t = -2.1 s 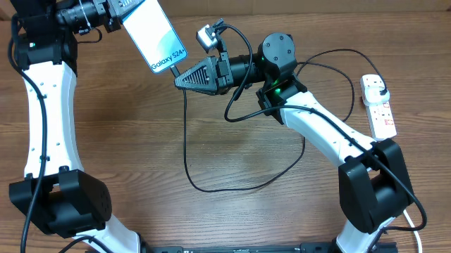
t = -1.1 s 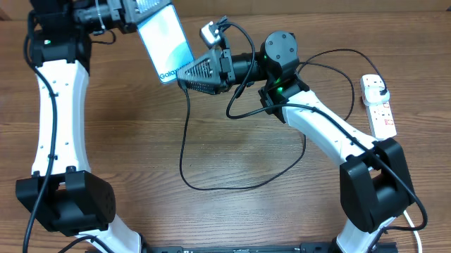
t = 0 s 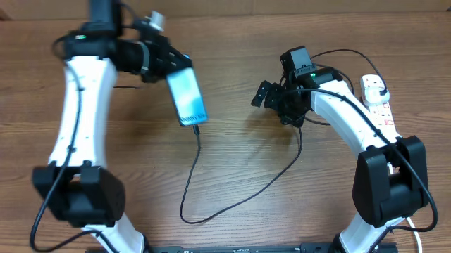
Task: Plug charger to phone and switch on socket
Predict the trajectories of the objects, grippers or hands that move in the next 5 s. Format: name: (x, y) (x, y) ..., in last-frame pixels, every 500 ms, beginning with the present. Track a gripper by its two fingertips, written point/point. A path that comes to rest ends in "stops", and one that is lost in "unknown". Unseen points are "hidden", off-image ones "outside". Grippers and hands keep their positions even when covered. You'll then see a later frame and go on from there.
Galaxy phone with blue screen: (186, 93) (207, 113) (223, 127) (223, 125) (223, 122) (225, 121) stops
robot's left gripper: (191, 65)/(191, 65) (225, 104)/(225, 104) (226, 109)/(227, 108) (224, 106)/(225, 105) (219, 103)/(228, 99) (218, 103)/(228, 99) (202, 104)/(227, 95) (155, 75)/(192, 73) (140, 60)/(186, 56) stops
robot's right gripper: (255, 104)/(283, 117) (260, 100)/(288, 114) (260, 101)/(288, 114) (260, 102)/(289, 115) (260, 102)/(289, 115) (260, 102)/(289, 115) (260, 102)/(289, 115) (260, 101)/(289, 114) (260, 100)/(289, 114) (341, 49)/(368, 71) (424, 63)/outside

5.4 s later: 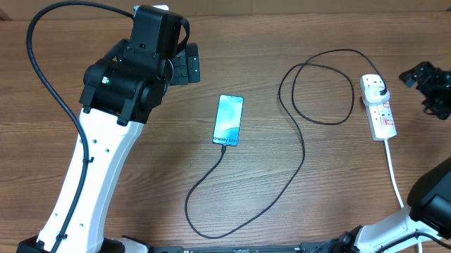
robot's right gripper: (400, 78)/(424, 99) (374, 80)/(398, 98) (371, 86)/(394, 103) (367, 87)/(389, 103) (366, 87)/(387, 103) (360, 88)/(383, 103) (366, 94)/(388, 115) (389, 90)/(420, 116) stops

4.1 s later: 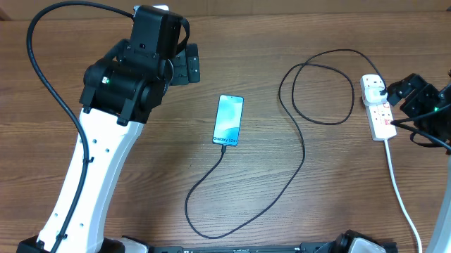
robot's left gripper: (142, 61)/(187, 57) (142, 61)/(187, 57) (141, 61)/(187, 58) (140, 67)/(185, 64) (136, 66)/(182, 61) (125, 124)/(162, 122) (117, 138)/(152, 137) (123, 150)/(159, 147) stops

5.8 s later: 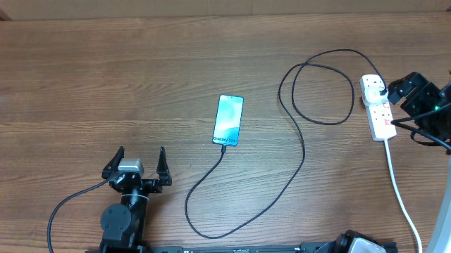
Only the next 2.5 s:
robot's right gripper: (390, 88)/(422, 114) (351, 68)/(391, 65) (333, 126)/(367, 125) (327, 138)/(359, 141) stops

